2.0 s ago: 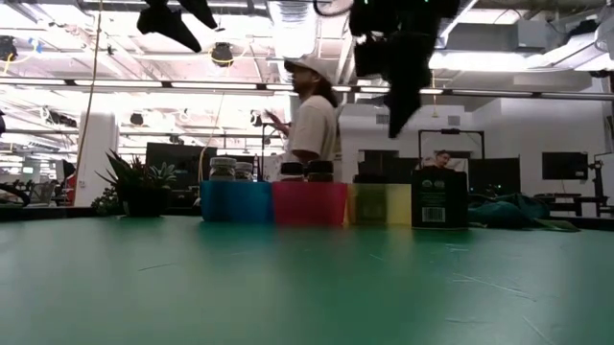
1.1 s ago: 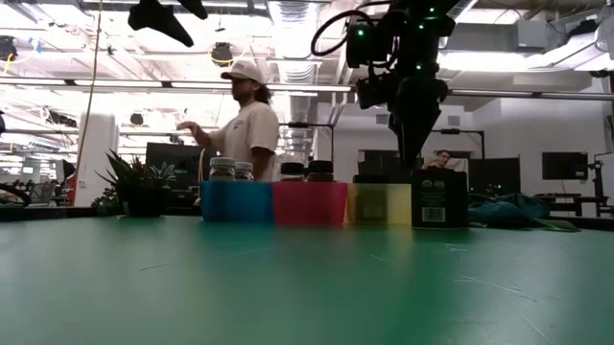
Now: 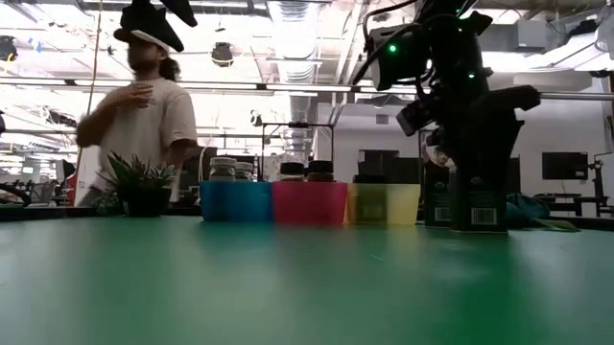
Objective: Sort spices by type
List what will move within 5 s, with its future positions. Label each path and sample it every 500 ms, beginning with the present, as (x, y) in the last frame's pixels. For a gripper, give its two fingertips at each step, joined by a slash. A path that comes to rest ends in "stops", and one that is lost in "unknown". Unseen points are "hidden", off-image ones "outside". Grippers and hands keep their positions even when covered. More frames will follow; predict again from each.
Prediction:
dark green spice tin: (479, 200) (479, 200) (403, 137) (362, 115) (369, 150) (370, 180) (370, 198) stops
robot's right gripper: (494, 192)/(474, 193) (496, 214)/(481, 212) (429, 155)/(422, 159) (361, 124)/(365, 124) (367, 164)/(369, 163) (368, 172)/(371, 171) (368, 172)/(373, 170) (370, 136)/(378, 137) (423, 133)/(431, 136) (442, 169)/(445, 170) (440, 190)/(443, 192)

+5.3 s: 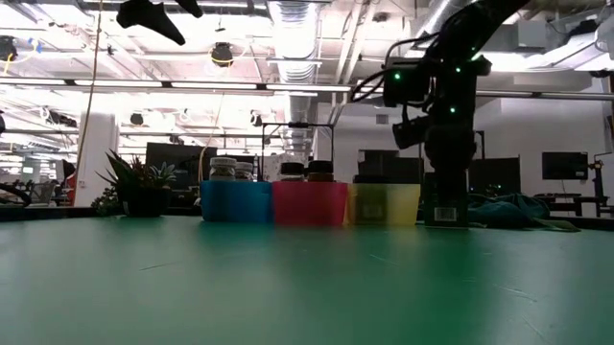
dark green spice tin: (446, 199) (429, 183) (416, 157) (408, 144) (405, 154) (400, 186) (398, 198) stops
robot's left gripper: (188, 41)/(201, 19) (188, 41)/(202, 20) (188, 41)/(202, 20) (187, 42)/(202, 19) (183, 44)/(200, 21) (183, 44)/(201, 21) (182, 41)/(198, 17) (177, 22)/outside (177, 59)/(176, 27) (160, 75)/(161, 56) (160, 76)/(161, 67)
robot's right gripper: (440, 206)/(442, 207) (422, 195)/(425, 197) (394, 148)/(403, 151) (390, 148)/(404, 150) (393, 162)/(409, 165) (388, 167)/(406, 171) (384, 163)/(409, 169) (392, 110)/(410, 124) (408, 73)/(416, 100) (445, 69)/(449, 97) (450, 82)/(448, 102)

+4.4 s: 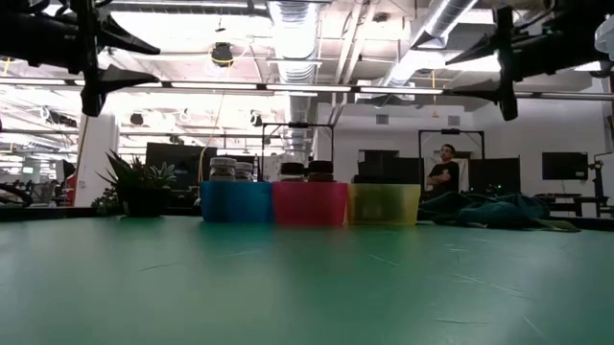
robot's left gripper: (160, 76)/(162, 55) (159, 77)/(160, 65) (167, 109)/(167, 107) stops
robot's right gripper: (443, 64)/(448, 92) (448, 83)/(447, 106) (449, 82)/(448, 93) (465, 175)/(466, 180) (467, 182)/(469, 186) stops

